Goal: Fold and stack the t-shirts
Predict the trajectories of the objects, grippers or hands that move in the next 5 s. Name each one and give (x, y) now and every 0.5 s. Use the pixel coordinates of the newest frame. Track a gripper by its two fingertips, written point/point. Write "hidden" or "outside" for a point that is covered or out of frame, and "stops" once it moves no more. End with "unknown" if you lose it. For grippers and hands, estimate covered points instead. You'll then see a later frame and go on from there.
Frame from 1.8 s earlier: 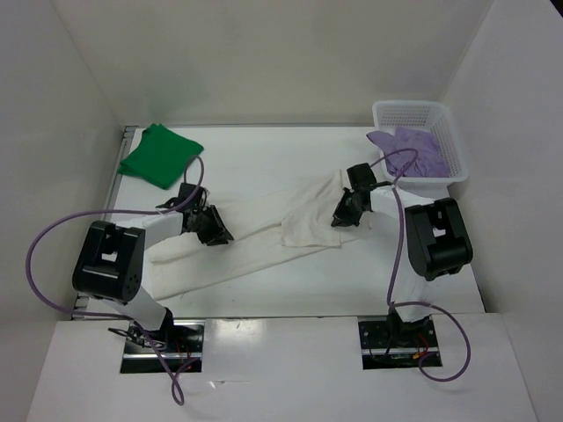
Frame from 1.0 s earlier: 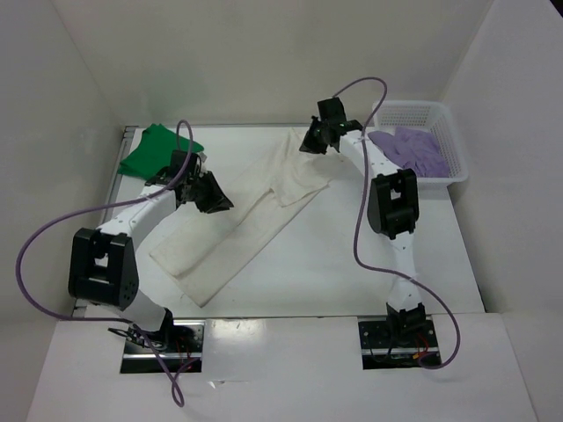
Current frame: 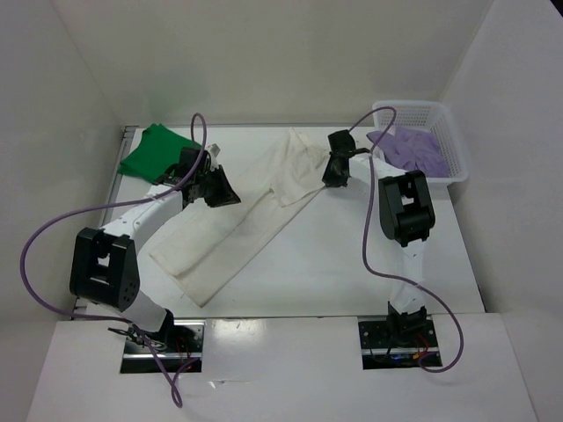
white t-shirt: (244, 216) (242, 209) (242, 209) (245, 208) (256, 207) (278, 206) (281, 206) stops
robot's left gripper: (239, 200)/(239, 200) (251, 198)/(252, 198) (249, 204)/(250, 203) (227, 229)/(228, 229) (232, 236)/(234, 235) (267, 267)/(269, 267) (272, 285)/(275, 285) (255, 263)/(266, 261) (218, 263)/(227, 257) (226, 280)/(237, 273) (240, 282)/(240, 282)
robot's right gripper: (328, 186)/(328, 186) (313, 156)/(315, 157) (280, 208)/(280, 209) (268, 219)/(277, 223) (298, 207)/(298, 207) (314, 216)/(321, 219) (326, 233)/(327, 234) (301, 276)/(311, 282) (304, 283)/(314, 289) (304, 284)/(311, 289) (309, 289)/(309, 289)

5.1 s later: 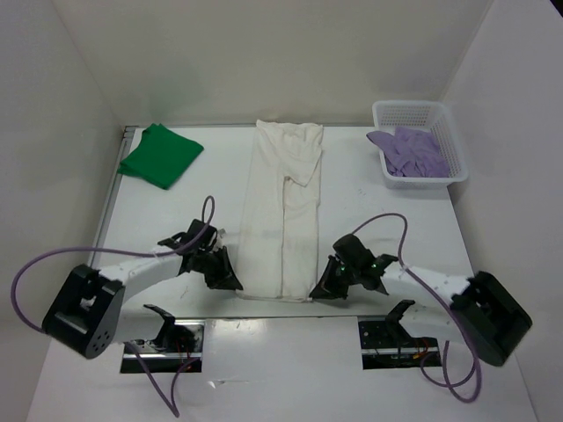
white t-shirt: (281, 212) (282, 217) (285, 198) (285, 193) (286, 190) (286, 187) (287, 193) (287, 199) (287, 201) (287, 199) (285, 193)
robot's left gripper: (241, 288)/(241, 288) (244, 281)/(244, 281) (252, 225)/(252, 225) (257, 194)/(257, 194) (249, 198)/(252, 196) (259, 189)/(261, 187) (268, 234)/(270, 233) (254, 257)/(256, 256) (264, 240)/(266, 238) (271, 256)/(273, 255) (265, 260)/(267, 259)
robot's right gripper: (311, 295)/(311, 295) (317, 296)/(317, 296) (326, 220)/(326, 220) (327, 193)/(327, 193) (322, 186)/(322, 186) (325, 177)/(327, 177) (310, 226)/(310, 226) (315, 249)/(315, 249) (293, 221)/(293, 221) (283, 219)/(283, 219) (277, 175)/(277, 175)

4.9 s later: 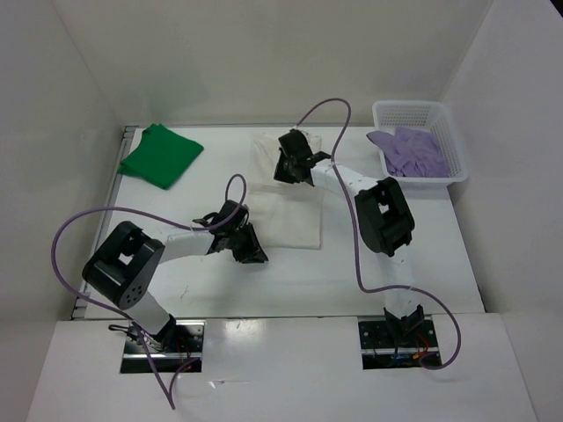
white t-shirt: (285, 193) (285, 193) (285, 193) (285, 193) (285, 191) (285, 189) (285, 186) (285, 186) (279, 201) (274, 206) (273, 196)
robot's left gripper: (265, 260)/(267, 259) (263, 240)/(266, 238) (255, 237)/(257, 235) (253, 239)/(256, 237) (246, 236)/(250, 234) (237, 239)/(244, 234) (243, 237)/(246, 235) (244, 236)/(244, 236) (236, 253)/(236, 253) (230, 198)/(230, 198) (229, 175)/(229, 175)
robot's right gripper: (277, 178)/(277, 178) (281, 189)/(281, 189) (277, 186)/(277, 186) (279, 192)/(279, 192) (284, 181)/(284, 181) (297, 195)/(304, 197) (317, 240)/(328, 246) (320, 239)/(320, 239) (317, 249)/(317, 249) (318, 192)/(318, 192) (304, 159)/(304, 159)

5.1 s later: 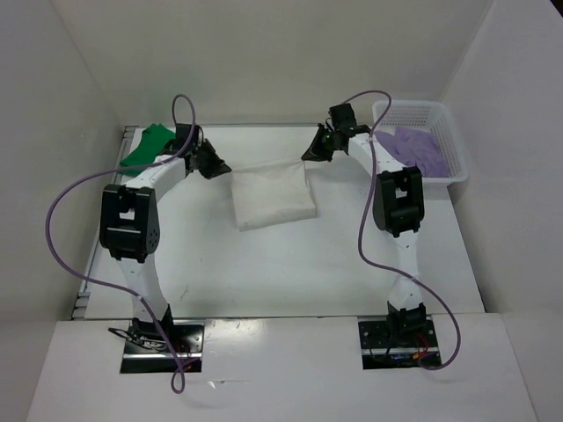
white t-shirt: (273, 194) (273, 186) (273, 181) (273, 185) (274, 186) (284, 186) (238, 140) (166, 152) (155, 155) stops
robot's left gripper: (229, 170)/(229, 170) (221, 163)/(227, 158) (258, 198)/(263, 195) (245, 228)/(253, 222) (226, 197)/(241, 185) (255, 179)/(255, 179) (246, 131)/(246, 131) (146, 192)/(153, 169) (195, 199)/(210, 183) (251, 244)/(266, 230) (253, 228)/(257, 225)
robot's right gripper: (303, 158)/(303, 158) (298, 136)/(305, 140) (296, 182)/(296, 182) (298, 203)/(298, 203) (299, 189)/(308, 192) (309, 193)/(319, 196) (318, 194)/(328, 199) (315, 200)/(324, 204) (292, 226)/(292, 226) (281, 218)/(281, 218) (391, 117)/(401, 123)

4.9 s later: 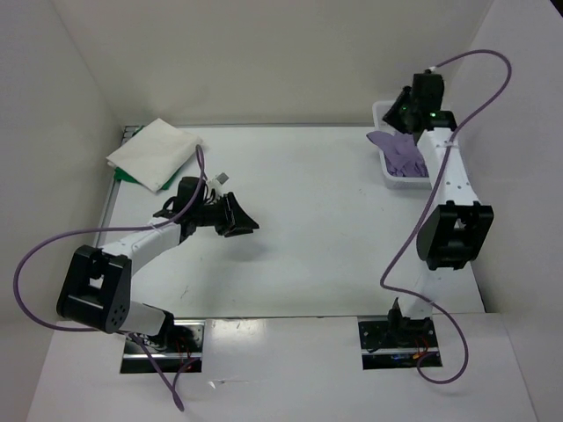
purple t-shirt: (412, 153) (412, 153) (407, 152) (402, 120) (359, 103) (264, 163) (248, 242) stops
robot's left gripper: (253, 229)/(258, 226) (248, 229)/(261, 221) (246, 228)/(259, 221) (247, 219)/(260, 211) (222, 197)/(233, 185) (192, 195)/(202, 181) (196, 214)/(204, 209) (246, 254)/(265, 255) (254, 271)/(264, 273) (258, 272)/(267, 274) (261, 262)/(261, 262)
robot's right gripper: (381, 118)/(386, 122) (398, 151)/(417, 165) (395, 154)/(395, 154) (413, 109)/(413, 109) (356, 43)/(356, 43) (303, 89)/(303, 89) (311, 193)/(316, 196) (318, 223)/(332, 231) (315, 236)/(323, 240) (313, 237)/(320, 241) (317, 238)/(317, 238)

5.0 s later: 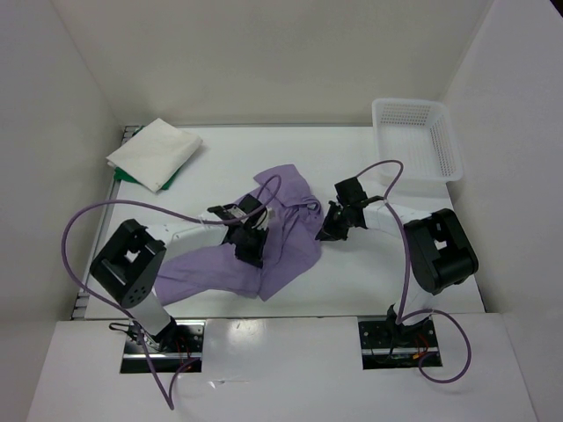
purple t-shirt: (249, 239) (250, 229) (251, 219) (252, 212) (252, 212) (252, 212) (252, 212) (252, 212) (252, 212) (256, 210) (257, 210)
robot's left gripper: (261, 265)/(261, 265) (220, 196)/(220, 196) (193, 141)/(205, 133) (180, 211)/(185, 207) (156, 245)/(158, 239) (158, 263)/(158, 243) (154, 262)/(154, 253) (156, 264)/(157, 256) (159, 258)/(159, 258) (165, 231)/(165, 231) (179, 232)/(179, 232)
robot's right gripper: (317, 238)/(317, 238) (339, 226)/(339, 226) (348, 202)/(350, 202) (336, 211)/(336, 211) (318, 250)/(320, 251) (313, 244)/(316, 245) (313, 241)/(317, 243) (313, 241)/(318, 242) (314, 240)/(319, 242) (317, 251)/(317, 251) (300, 261)/(308, 266)

